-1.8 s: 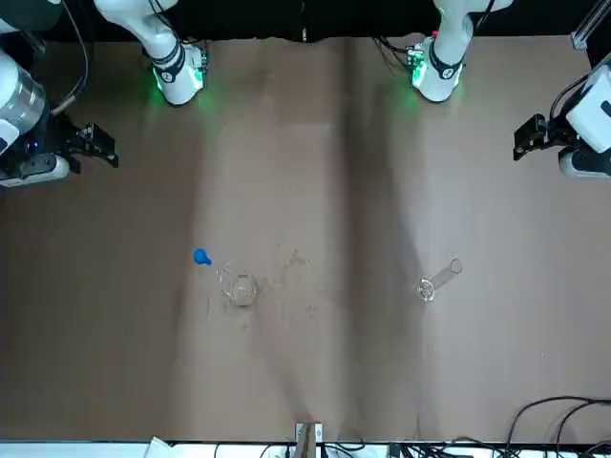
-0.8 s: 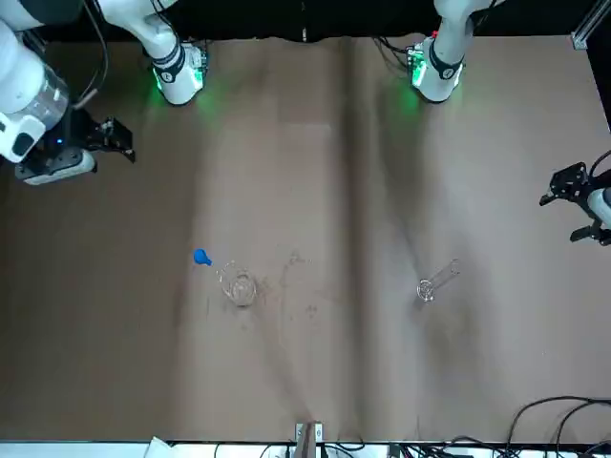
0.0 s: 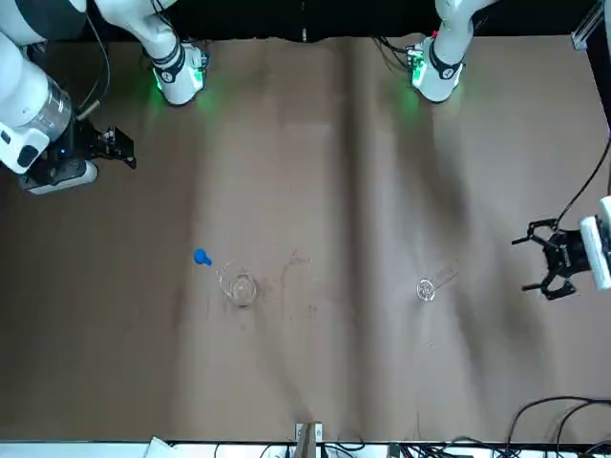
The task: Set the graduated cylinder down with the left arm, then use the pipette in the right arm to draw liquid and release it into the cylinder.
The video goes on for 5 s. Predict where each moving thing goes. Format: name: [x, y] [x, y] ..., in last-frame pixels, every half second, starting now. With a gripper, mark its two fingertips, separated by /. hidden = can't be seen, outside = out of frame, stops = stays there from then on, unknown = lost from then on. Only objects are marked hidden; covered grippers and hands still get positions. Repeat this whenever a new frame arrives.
left gripper: [135, 168]/[133, 159] [124, 170]/[123, 161] [125, 167]/[123, 158] [173, 186]/[170, 177] [221, 205]/[218, 195] [216, 222]/[212, 212] [211, 238]/[206, 228] [207, 254]/[201, 245] [208, 257]/[203, 249] [209, 259]/[206, 253] [209, 260]/[206, 254]
right gripper: [512, 243]/[522, 289] [484, 261]/[493, 304] [452, 270]/[457, 309] [440, 272]/[446, 311] [429, 274]/[434, 313] [427, 277]/[431, 308] [425, 281]/[428, 304] [423, 284]/[425, 300] stops

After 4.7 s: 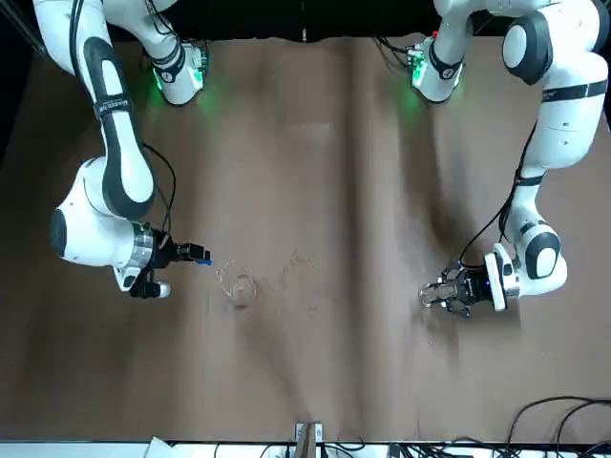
clear glass graduated cylinder: [441, 281] [441, 281] [444, 284] [414, 284] [363, 277] [317, 265] [308, 266] stops
glass pipette with blue bulb: [221, 273] [221, 273] [221, 273] [221, 273] [221, 273] [221, 273] [221, 273] [221, 273] [220, 271] [217, 268] [214, 262]
left gripper: [210, 260]/[206, 254] [209, 260]/[205, 255] [207, 259]/[201, 253] [205, 258]/[199, 252] [207, 258]/[201, 253] [207, 259]/[203, 255] [208, 259]/[205, 255] [209, 259]/[205, 256] [206, 258]/[202, 254] [202, 254]/[198, 250] [197, 246]/[193, 242]
right gripper: [425, 287]/[427, 302] [425, 287]/[427, 302] [429, 287]/[430, 303] [403, 282]/[404, 299] [349, 273]/[350, 289] [308, 262]/[309, 278] [301, 260]/[302, 276] [297, 259]/[297, 275] [298, 258]/[299, 277] [303, 254]/[305, 284] [311, 253]/[314, 290]

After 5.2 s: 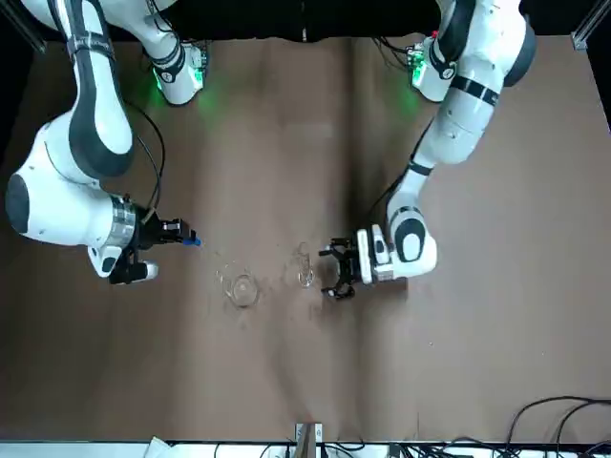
glass pipette with blue bulb: [213, 257] [211, 252] [208, 248] [205, 241] [208, 229] [218, 217] [230, 211] [237, 209] [245, 209] [253, 211] [261, 212]
left gripper: [195, 239]/[191, 235] [193, 234]/[188, 230] [189, 230]/[184, 225] [186, 223]/[181, 219] [188, 212]/[183, 208] [197, 202]/[193, 197] [208, 195]/[203, 190] [214, 191]/[210, 187] [222, 190]/[219, 186] [231, 191]/[228, 186] [240, 191]/[237, 186]
right gripper: [319, 254]/[322, 291] [359, 272]/[365, 312] [391, 283]/[402, 320] [426, 285]/[442, 303] [467, 257]/[475, 250] [490, 220]/[491, 212] [485, 213]/[484, 204] stops

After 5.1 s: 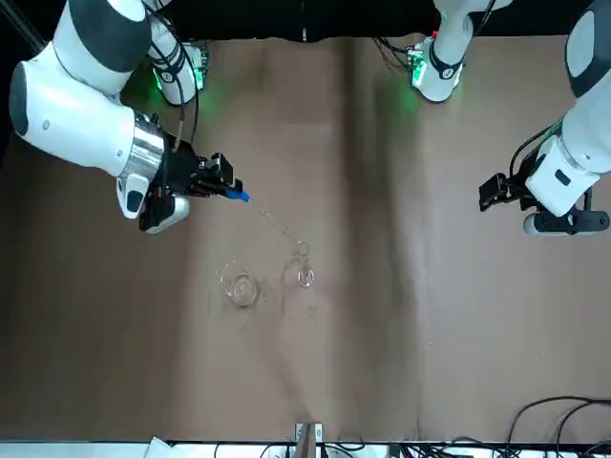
glass pipette with blue bulb: [263, 212] [266, 218] stops
left gripper: [242, 191]/[239, 186] [247, 197]/[244, 192] [246, 201]/[243, 196] stops

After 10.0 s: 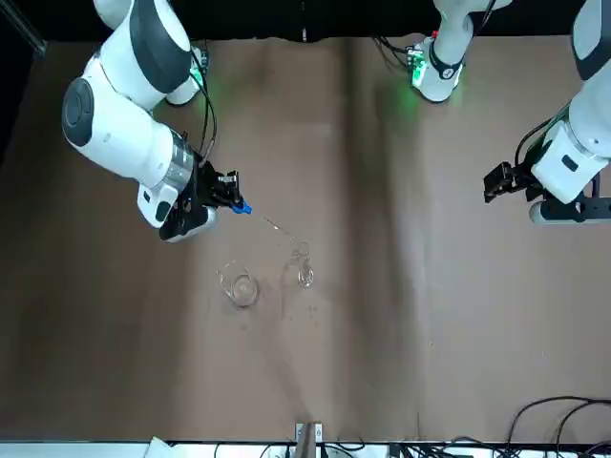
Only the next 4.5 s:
glass pipette with blue bulb: [265, 221] [264, 221] [262, 217] [246, 222] [216, 239] [199, 249] [199, 255] [208, 263] [217, 272] [222, 276]
left gripper: [242, 207]/[241, 198] [240, 207]/[238, 198] [235, 206]/[234, 194] [218, 210]/[216, 196] [187, 228]/[184, 213] [173, 234]/[173, 220] [177, 241]/[180, 229] [190, 249]/[195, 240] [203, 257]/[209, 249] [210, 262]/[216, 253]
right gripper: [486, 202]/[485, 194] [487, 202]/[486, 194] [488, 202]/[487, 194] [488, 202]/[487, 194] [487, 201]/[486, 193] [487, 201]/[486, 193] [489, 198]/[487, 190] [490, 195]/[488, 187] [490, 193]/[489, 185] [495, 192]/[494, 183]

